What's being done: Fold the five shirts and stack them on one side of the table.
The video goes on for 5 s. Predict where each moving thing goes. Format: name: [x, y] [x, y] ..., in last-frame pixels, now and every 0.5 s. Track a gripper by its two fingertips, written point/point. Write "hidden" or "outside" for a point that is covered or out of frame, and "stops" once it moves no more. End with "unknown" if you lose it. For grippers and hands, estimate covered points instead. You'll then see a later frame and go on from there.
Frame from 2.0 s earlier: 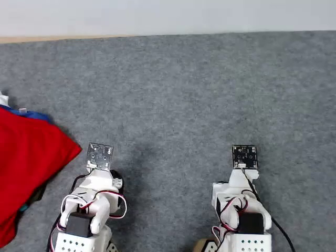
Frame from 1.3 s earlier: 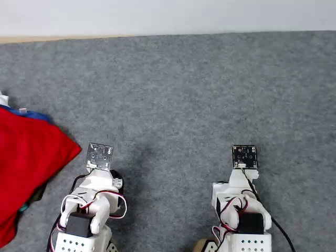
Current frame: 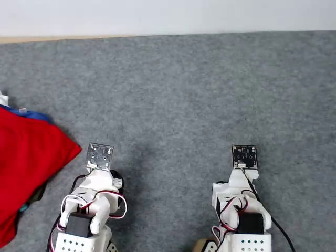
left gripper: [105, 173]/[109, 174] [105, 173]/[109, 174] [105, 173]/[109, 174] [105, 173]/[109, 174] [105, 173]/[109, 174] [105, 173]/[109, 174] [105, 173]/[109, 174] [105, 173]/[109, 174] [105, 173]/[109, 174] [107, 173]/[112, 174] [114, 174]/[119, 175]

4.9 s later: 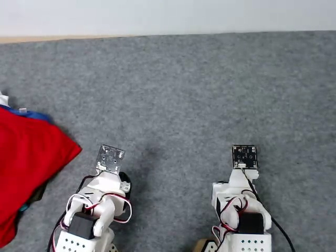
left gripper: [114, 174]/[119, 175] [114, 174]/[119, 175] [103, 149]/[108, 150] [95, 148]/[100, 148] [81, 142]/[86, 143] [67, 137]/[72, 137] [51, 134]/[57, 134] [41, 134]/[49, 135] [41, 137]/[55, 140] [42, 140]/[61, 145] [46, 145]/[66, 150]

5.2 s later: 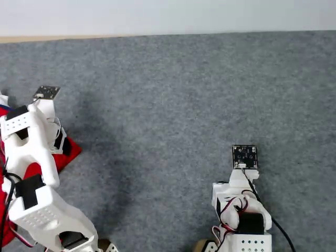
red shirt: [25, 164] [27, 164] [38, 157] [92, 141] [147, 124] [175, 122] [166, 134] [161, 134] [158, 134] stops
left gripper: [48, 147]/[67, 152] [67, 142]/[72, 144] [88, 115]/[93, 117] [121, 87]/[126, 89] [153, 58]/[158, 60] [147, 67]/[152, 69] [101, 111]/[105, 112] [84, 116]/[92, 118] [72, 118]/[89, 122] [66, 131]/[88, 136] [63, 144]/[87, 149]
right gripper: [237, 185]/[232, 185] [237, 185]/[232, 185] [237, 185]/[232, 185] [237, 185]/[232, 185] [237, 185]/[232, 185] [237, 185]/[232, 185] [237, 185]/[232, 185] [237, 185]/[232, 185] [240, 184]/[235, 184] [250, 179]/[245, 178] [260, 166]/[255, 166]

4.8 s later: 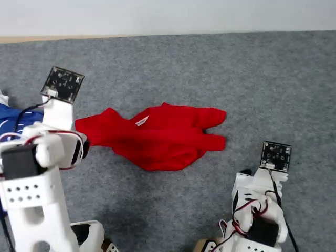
left gripper: [62, 140]/[86, 145] [63, 150]/[88, 154] [54, 155]/[78, 159] [44, 161]/[69, 163] [35, 167]/[59, 168] [36, 169]/[60, 170] [36, 169]/[60, 170] [41, 169]/[65, 170] [46, 169]/[70, 171] stops
right gripper: [257, 172]/[251, 171] [265, 159]/[260, 158] [254, 149]/[247, 152] [243, 139]/[235, 147] [232, 130]/[222, 141] [219, 128]/[209, 142] [216, 138]/[208, 153] [216, 135]/[208, 149] [216, 132]/[208, 146] [213, 144]/[208, 153] [217, 134]/[214, 138]

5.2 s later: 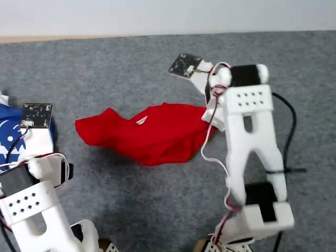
red shirt: [155, 132] [171, 135] [184, 145] [184, 149] [184, 150] [184, 151] [185, 152] [185, 152] [183, 148] [160, 128] [155, 139]
left gripper: [47, 169]/[71, 171] [47, 166]/[71, 169] [61, 162]/[84, 167] [95, 159]/[115, 167] [111, 157]/[129, 166] [121, 155]/[137, 165] [132, 153]/[146, 164] [143, 160]/[148, 165] [144, 141]/[148, 144] [93, 112]/[98, 114] [74, 124]/[79, 127]
right gripper: [222, 123]/[218, 127] [240, 117]/[237, 121] [256, 129]/[252, 133] [252, 148]/[249, 153] [251, 154]/[247, 158] [250, 156]/[246, 160] [249, 159]/[246, 163] [249, 159]/[246, 163] [249, 159]/[246, 163] [264, 149]/[260, 153] [268, 150]/[265, 154]

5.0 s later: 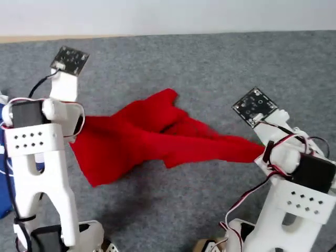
red shirt: [155, 139] [145, 145] [147, 147] [148, 148] [148, 148] [148, 148] [148, 147] [144, 136] [141, 114] [143, 106] [140, 120]
left gripper: [74, 124]/[79, 127] [64, 120]/[69, 122] [68, 140]/[73, 142] [71, 153]/[76, 155] [72, 155]/[77, 157] [72, 155]/[77, 157] [72, 154]/[76, 156] [64, 131]/[69, 132] [45, 71]/[50, 72] [32, 31]/[37, 31] outside
right gripper: [268, 150]/[265, 154] [278, 148]/[267, 163] [226, 161]/[214, 177] [187, 171]/[175, 189] [169, 178]/[160, 195] [166, 179]/[160, 191] [171, 169]/[167, 174] [194, 136]/[191, 141] [229, 107]/[225, 111] [269, 95]/[263, 101] [320, 91]/[308, 100]

